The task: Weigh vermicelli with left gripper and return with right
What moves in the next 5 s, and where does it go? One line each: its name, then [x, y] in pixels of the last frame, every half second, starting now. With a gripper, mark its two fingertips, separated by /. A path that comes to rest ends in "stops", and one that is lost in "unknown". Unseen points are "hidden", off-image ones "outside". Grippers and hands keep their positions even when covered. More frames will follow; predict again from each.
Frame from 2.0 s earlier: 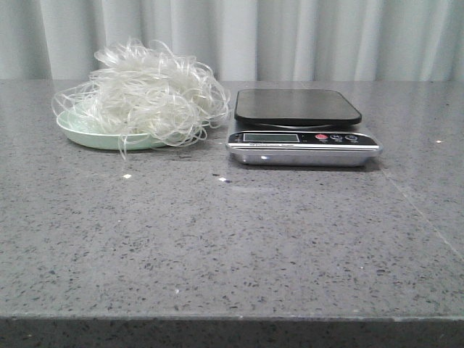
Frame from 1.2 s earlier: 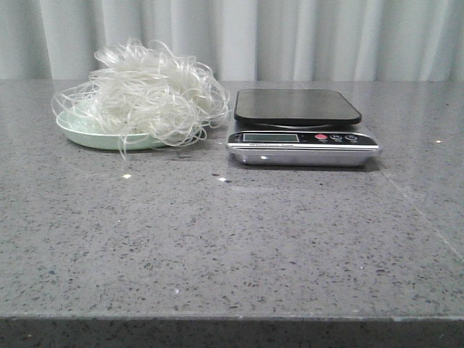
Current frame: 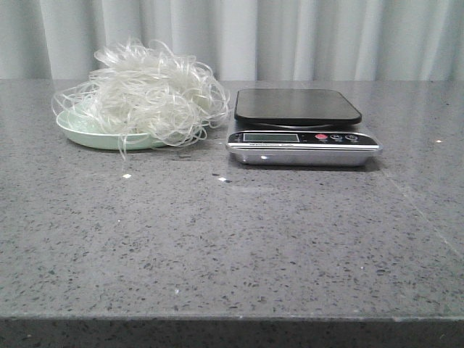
white vermicelli bundle: [147, 97] [147, 97] [147, 97] [151, 100] [157, 101] [160, 93] [168, 18] [269, 24] [297, 65] [296, 76] [296, 75]
left gripper: outside outside [115, 45]/[120, 33] [135, 73]/[142, 63] [144, 83]/[151, 76] [144, 67]/[148, 58] outside outside [308, 35]/[299, 30] [319, 37]/[277, 38] outside

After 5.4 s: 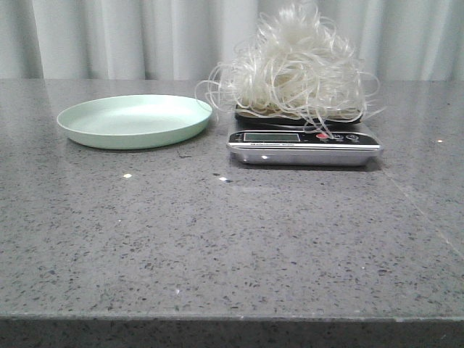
white vermicelli bundle: [297, 74] [297, 74] [297, 74] [297, 74] [297, 74] [295, 79] [293, 85] [294, 78] [281, 60] [207, 34] [136, 36]
right gripper: outside outside outside outside outside [267, 65]/[323, 46] [268, 72]/[306, 61] [275, 56]/[303, 50] [284, 28]/[310, 23] outside outside

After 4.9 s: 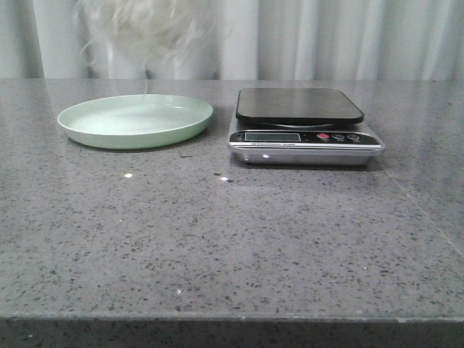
white vermicelli bundle: [147, 12] [136, 76] [136, 90] stops
right gripper: outside [111, 41]/[138, 35] [113, 53]/[141, 46] [111, 40]/[150, 30] outside outside outside outside outside outside outside

